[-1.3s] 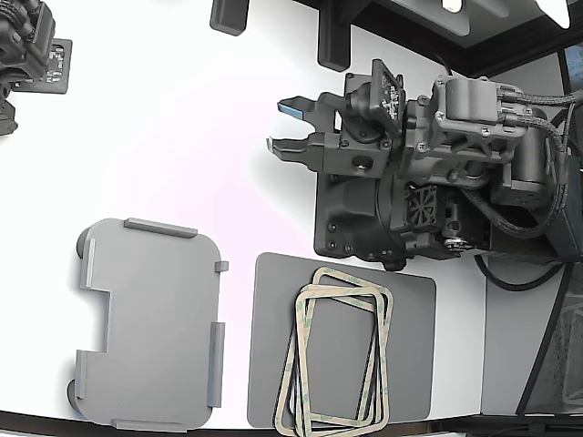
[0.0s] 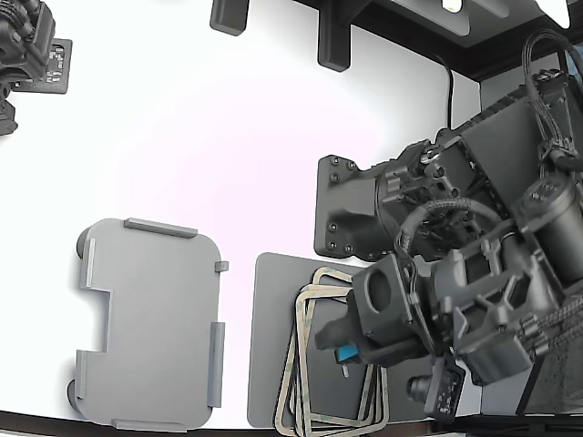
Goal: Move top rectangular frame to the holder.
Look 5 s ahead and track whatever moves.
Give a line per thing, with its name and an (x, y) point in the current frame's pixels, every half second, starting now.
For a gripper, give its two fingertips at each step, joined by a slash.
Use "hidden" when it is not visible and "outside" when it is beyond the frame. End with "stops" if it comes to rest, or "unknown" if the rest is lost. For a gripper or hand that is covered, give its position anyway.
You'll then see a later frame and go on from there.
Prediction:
beige rectangular frame: (343, 361) (343, 361) (343, 361) (343, 361) (343, 361) (344, 362) (348, 365) (351, 368) (369, 378) (327, 368) (234, 337)
right gripper: (337, 356)/(317, 341) (332, 401)/(312, 397) (315, 413)/(297, 410) (315, 415)/(297, 412) (314, 418)/(297, 415) (314, 418)/(298, 416) (312, 417)/(301, 415) (310, 415)/(303, 413) (324, 402)/(320, 397) (312, 334)/(309, 334) (264, 273)/(261, 276)

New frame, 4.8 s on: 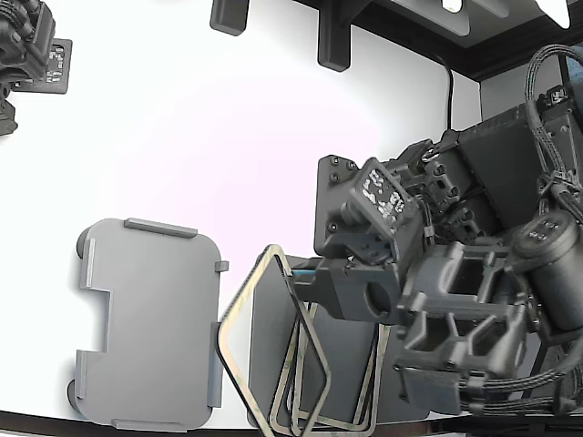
beige rectangular frame: (274, 352) (174, 313) (159, 331) (156, 336) (159, 329) (159, 325) (157, 325) (152, 324) stops
right gripper: (291, 274)/(289, 282) (223, 271)/(220, 268) (210, 293)/(208, 290) (208, 298)/(205, 295) (210, 292)/(207, 290) (210, 289)/(207, 286) (209, 292)/(206, 285) (209, 297)/(202, 277) (236, 212)/(224, 214) (282, 111)/(272, 150) (284, 113)/(275, 155)

